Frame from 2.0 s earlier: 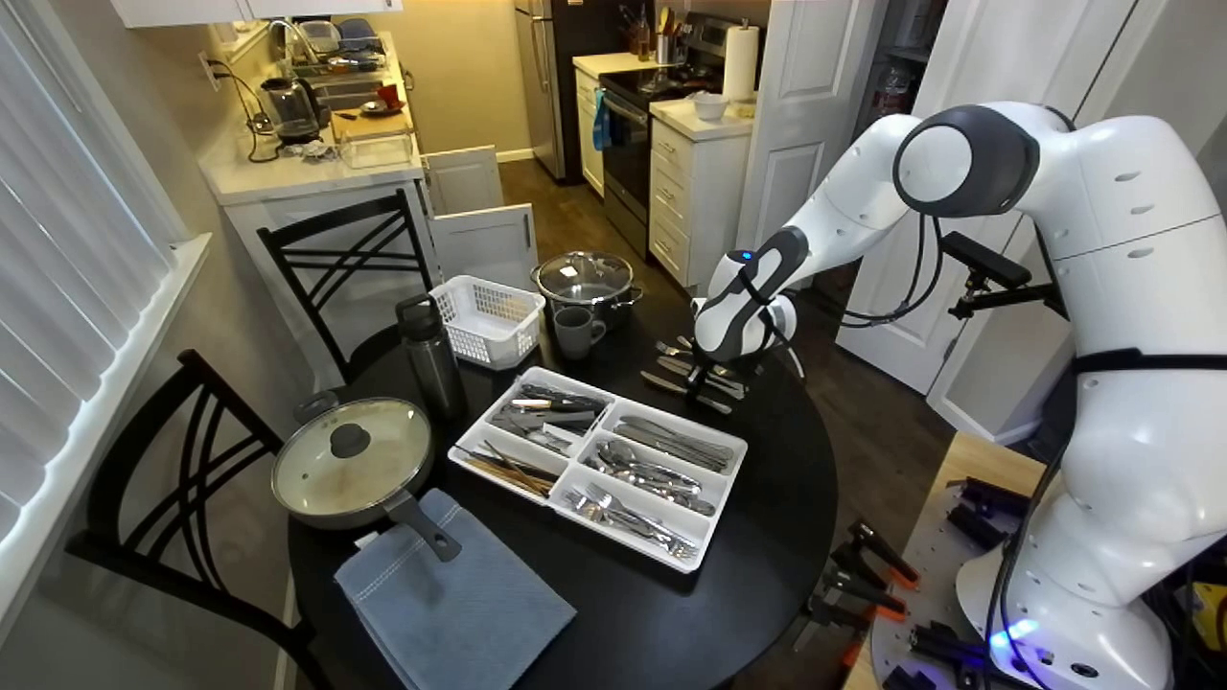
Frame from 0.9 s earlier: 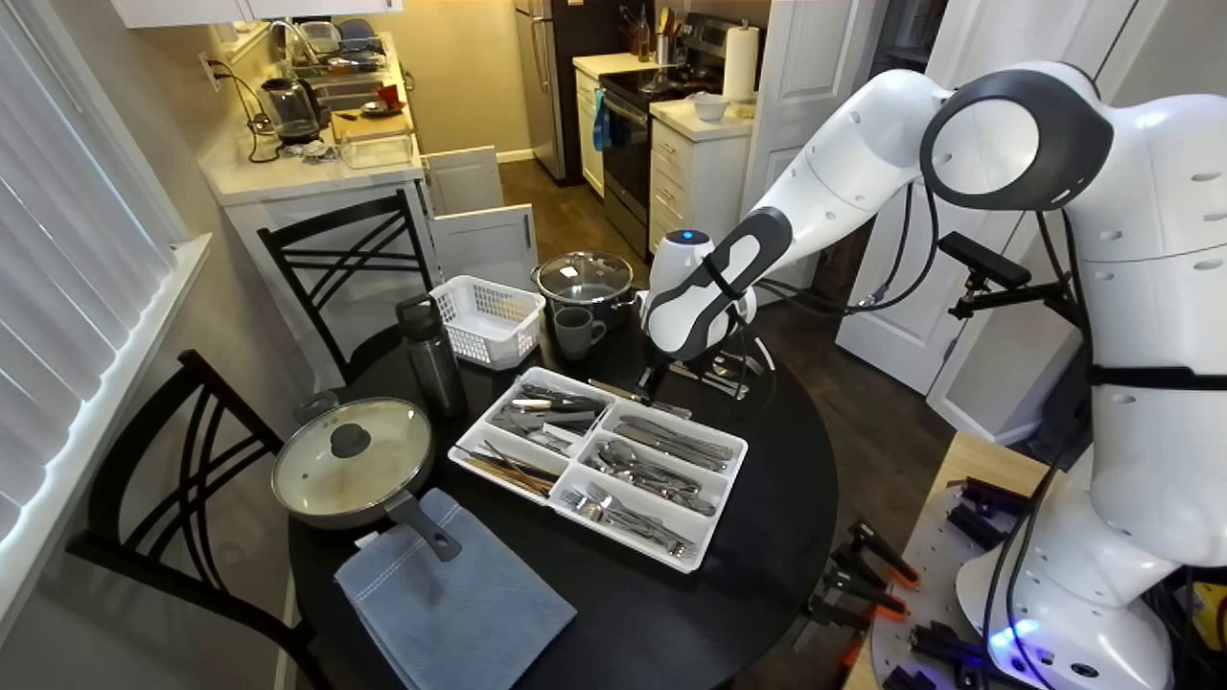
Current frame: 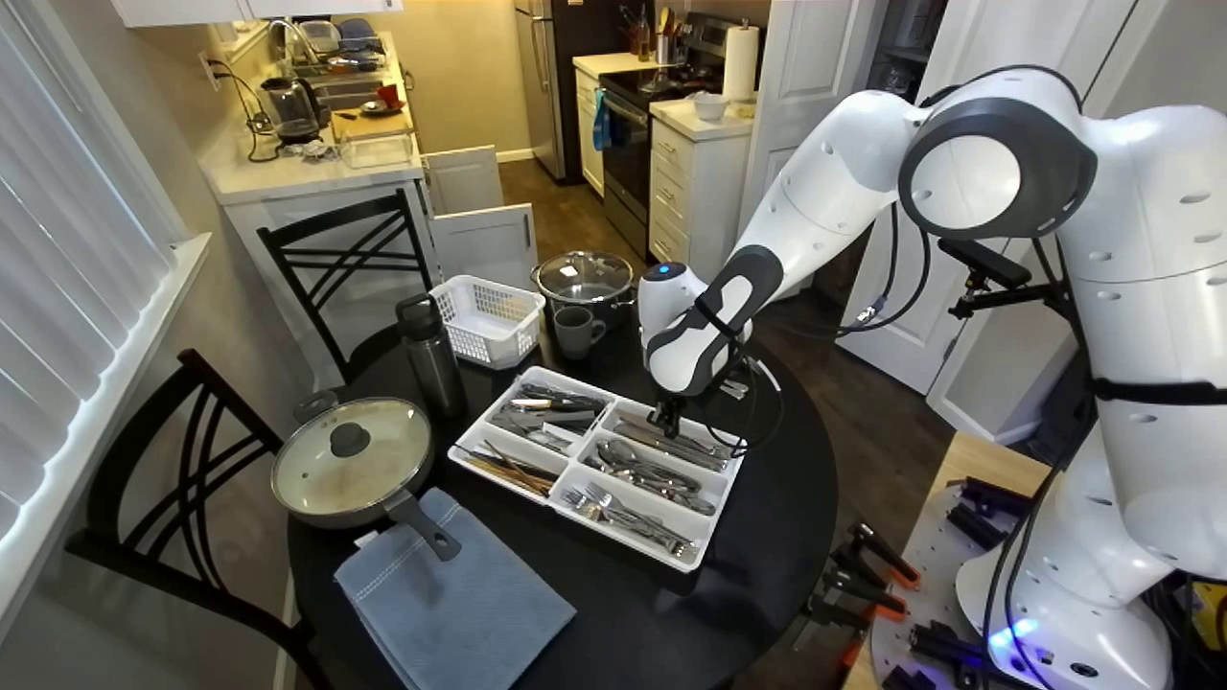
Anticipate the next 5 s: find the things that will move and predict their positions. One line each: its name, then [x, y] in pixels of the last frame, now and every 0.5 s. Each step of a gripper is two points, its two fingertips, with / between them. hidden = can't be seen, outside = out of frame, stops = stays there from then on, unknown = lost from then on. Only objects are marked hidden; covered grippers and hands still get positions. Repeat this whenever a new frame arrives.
gripper: [674, 432]/[671, 436] [682, 426]/[671, 442] [689, 381]/[667, 408] [704, 370]/[682, 394] [708, 384]/[686, 406] [701, 382]/[680, 402] [689, 370]/[670, 388] [703, 361]/[685, 381] [714, 372]/[697, 393] [719, 378]/[701, 400] [711, 386]/[693, 406]

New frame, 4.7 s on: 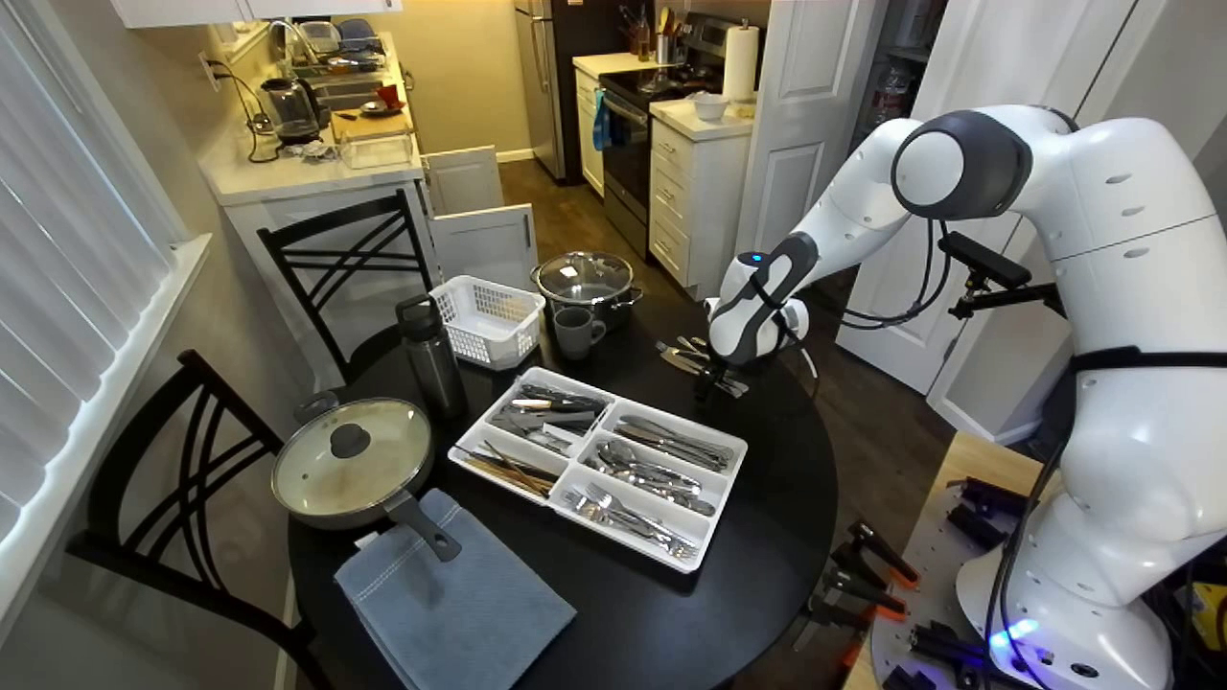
silver butter knife: [702, 378] [698, 379] [696, 380] [695, 380] [694, 380] [699, 378] [676, 385] [651, 394] [625, 402] [660, 428] [679, 436]
gripper: [718, 379]/[700, 400] [709, 388]/[691, 407] [721, 383]/[697, 400] [730, 383]/[702, 399] [720, 387]/[703, 396] [715, 389]/[708, 392] [694, 387]/[687, 391] [661, 381]/[655, 385] [645, 414]/[640, 419] [680, 432]/[676, 438] [706, 429]/[703, 437]

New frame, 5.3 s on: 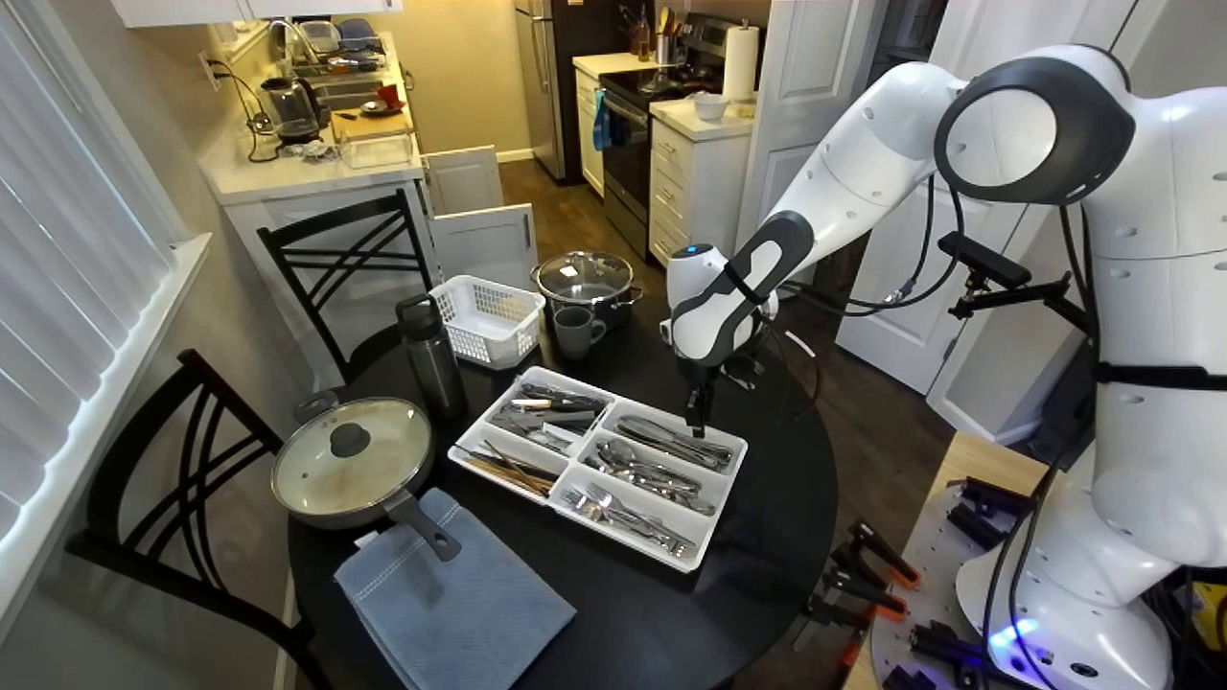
gripper: [706, 420]/[700, 436] [712, 378]/[699, 405] [719, 373]/[702, 398] [736, 375]/[714, 398] [735, 365]/[712, 387] [730, 368]/[705, 386] [723, 370]/[697, 386] [709, 376]/[683, 389] [707, 372]/[683, 387] [702, 356]/[682, 373] [703, 368]/[687, 385]

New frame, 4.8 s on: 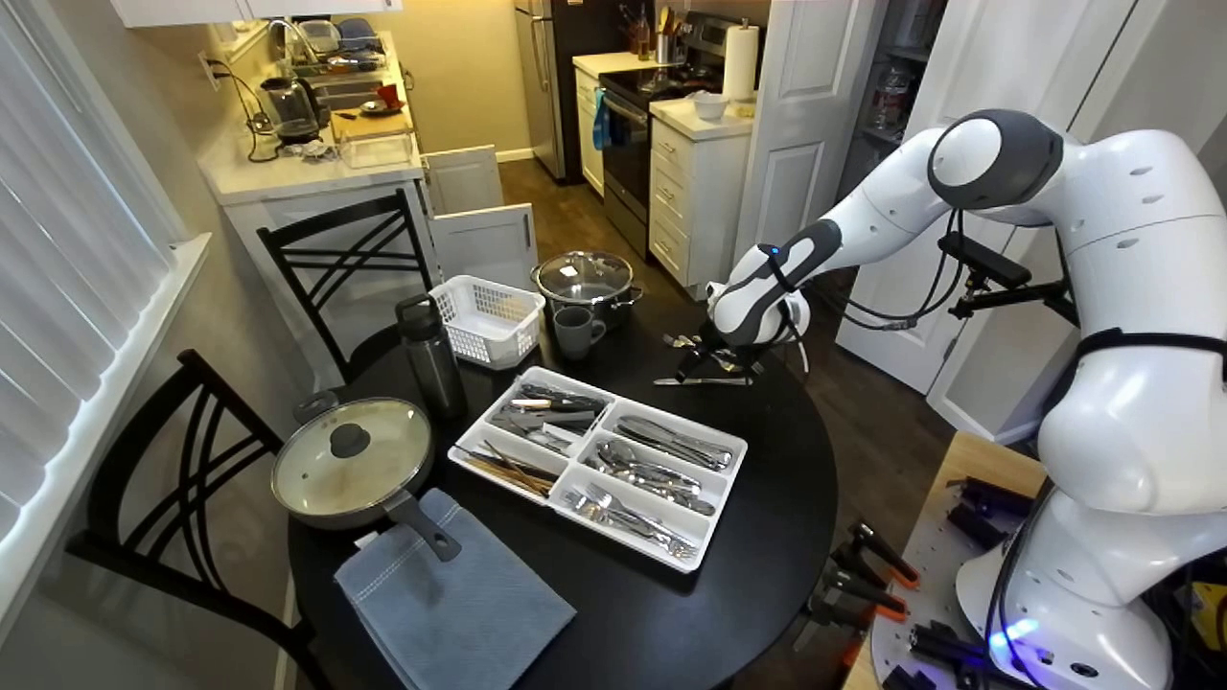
gripper: [698, 364]/[680, 380] [707, 370]/[694, 389] [705, 369]/[697, 393] [705, 372]/[699, 397] [700, 376]/[696, 391] [695, 384]/[694, 387] [689, 385]/[688, 389] [672, 375]/[671, 378] [678, 373]/[677, 378] [704, 361]/[702, 380] [717, 369]/[717, 399]

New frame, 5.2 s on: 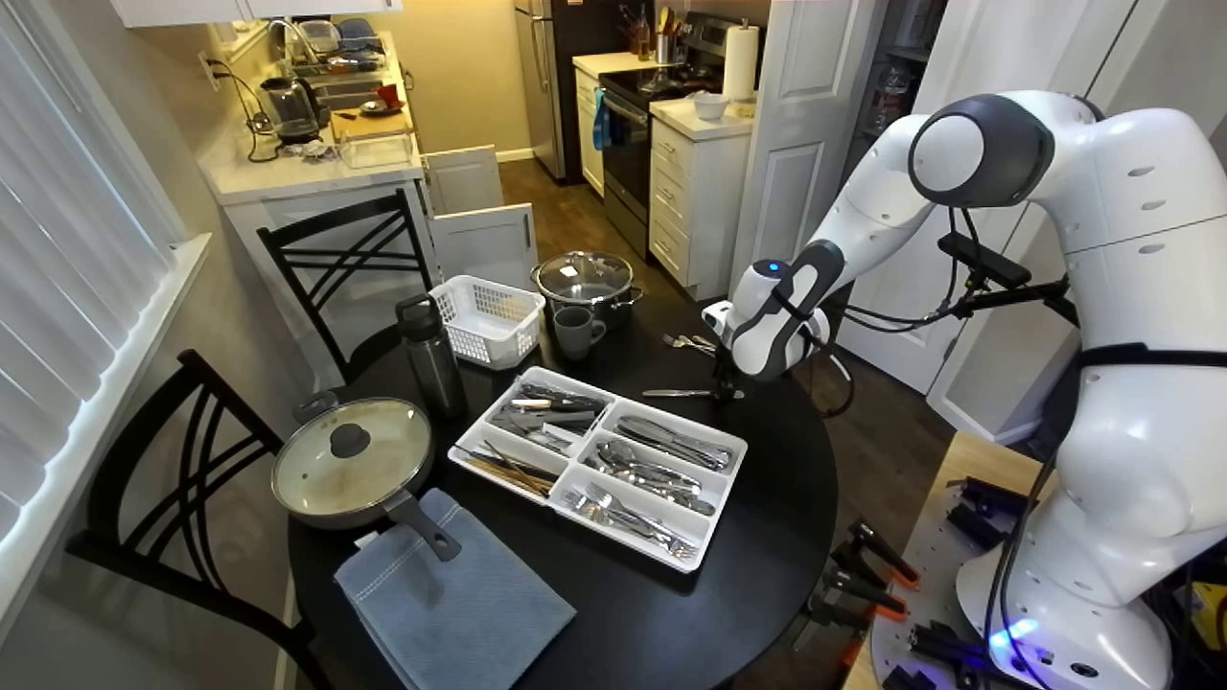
silver butter knife: [694, 393] [694, 393] [694, 393] [681, 382] [666, 369] [663, 396] [675, 419] [675, 434] stops
gripper: [716, 378]/[716, 408] [713, 391]/[712, 410] [710, 394]/[709, 399] [701, 397]/[701, 401] [682, 367]/[680, 370] [676, 398]/[674, 401] [693, 424]/[690, 427] [688, 408]/[681, 419] [681, 349]/[672, 375] [721, 346]/[707, 369] [744, 360]/[725, 379]

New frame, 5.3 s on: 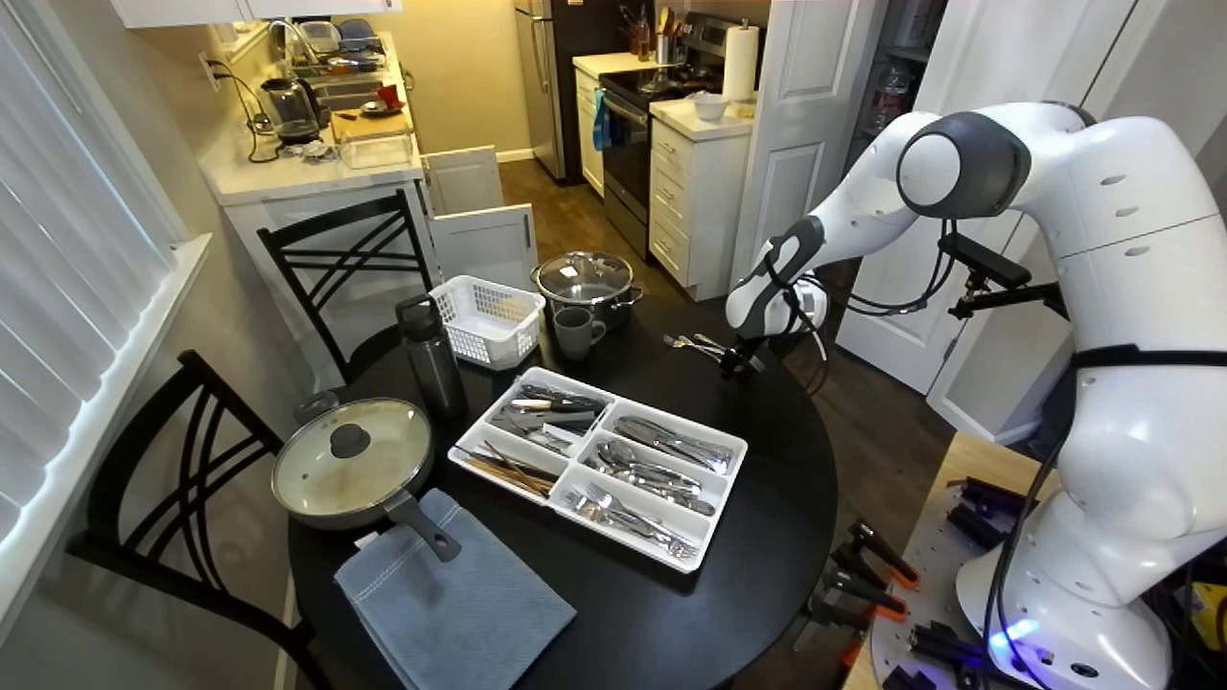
gray-handled steak knife: [729, 353] [729, 352] [730, 351] [730, 351] [726, 352] [722, 354] [705, 339] [678, 320] [603, 360] [591, 399] [602, 435]
gripper: [747, 359]/[726, 377] [745, 350]/[723, 366] [752, 346]/[729, 362] [764, 342]/[743, 360] [756, 358]/[740, 370] [746, 359]/[740, 364] [738, 352]/[732, 358] [698, 328]/[692, 334] [625, 364]/[620, 372] [594, 426]/[590, 435] [639, 430]/[638, 440]

